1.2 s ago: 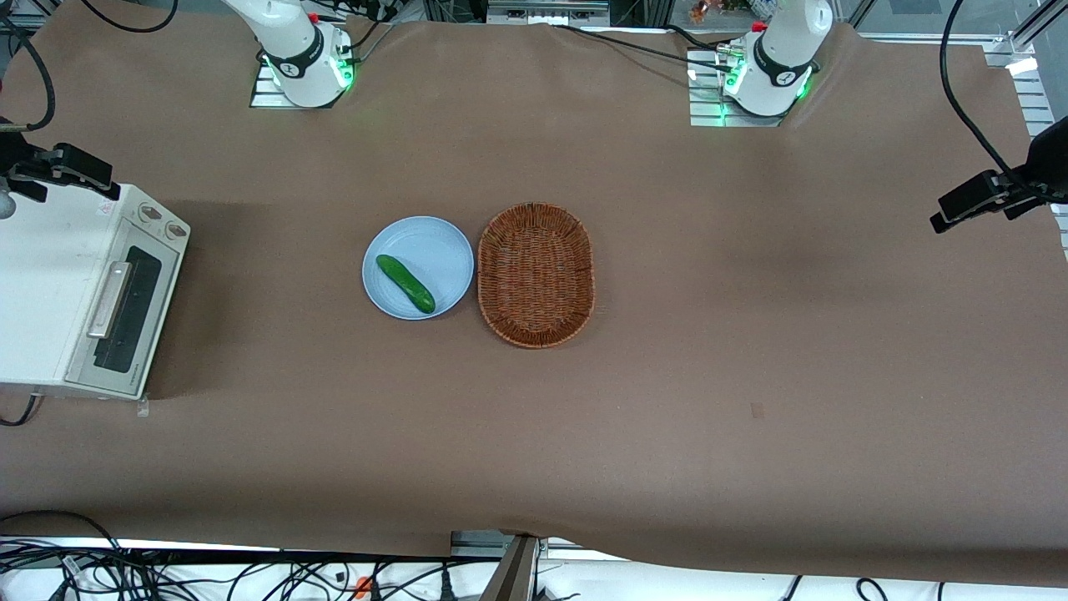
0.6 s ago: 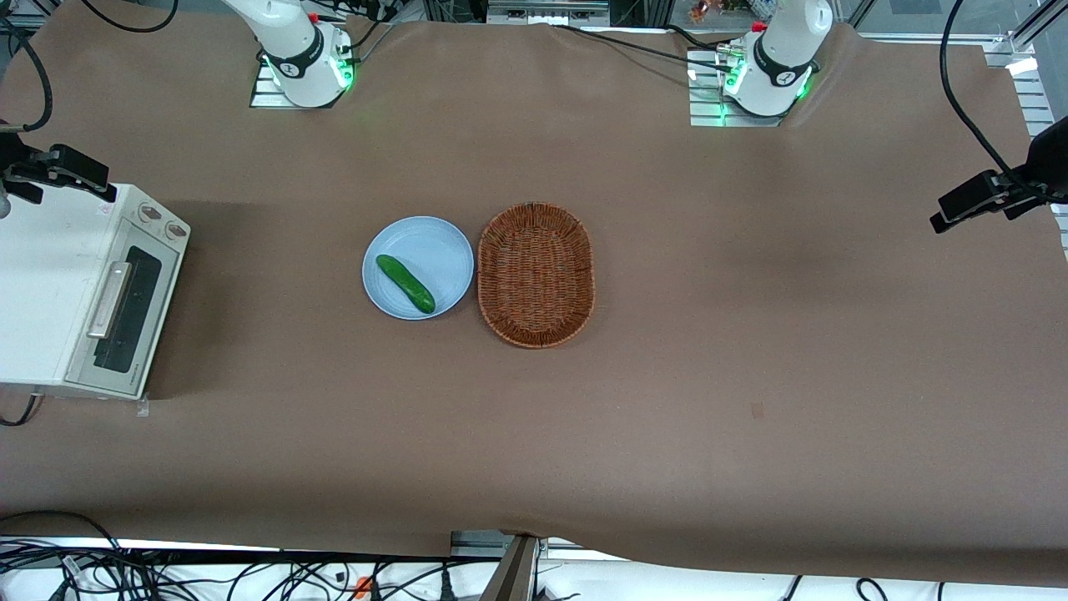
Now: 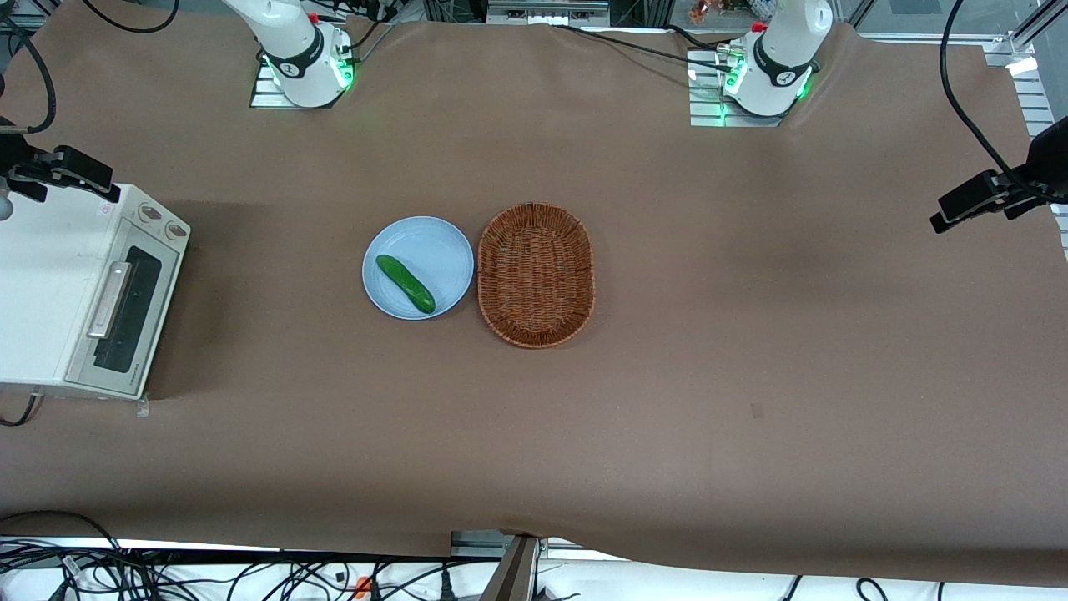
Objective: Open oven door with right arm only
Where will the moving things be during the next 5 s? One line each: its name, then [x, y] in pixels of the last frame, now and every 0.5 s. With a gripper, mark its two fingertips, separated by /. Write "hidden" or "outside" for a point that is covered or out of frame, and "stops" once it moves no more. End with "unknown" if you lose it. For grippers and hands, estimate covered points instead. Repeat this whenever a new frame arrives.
toaster oven door: [125, 311] [125, 311] [125, 311] [125, 311] [125, 311] [125, 311] [131, 312] [146, 314] [161, 317] [188, 324] [197, 327]
gripper: [49, 195]/[115, 196] [62, 191]/[126, 191] [72, 209]/[88, 210] [79, 276]/[80, 276] [93, 295]/[94, 295] [97, 298]/[97, 298] [103, 299]/[103, 299] [133, 303]/[133, 303] [177, 313]/[178, 313] [231, 331]/[231, 331] [247, 330]/[248, 330]

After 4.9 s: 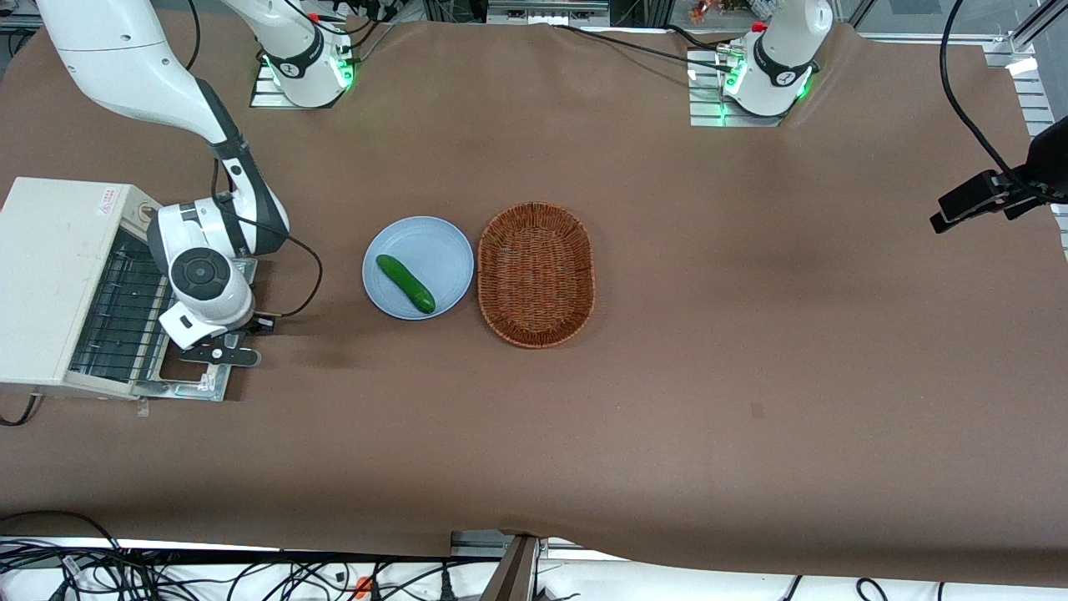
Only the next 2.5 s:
gripper: [242, 331]/[243, 331] [280, 323]/[280, 323] [218, 308]/[231, 308] [102, 249]/[158, 243] [82, 200]/[143, 197] [96, 204]/[155, 200]

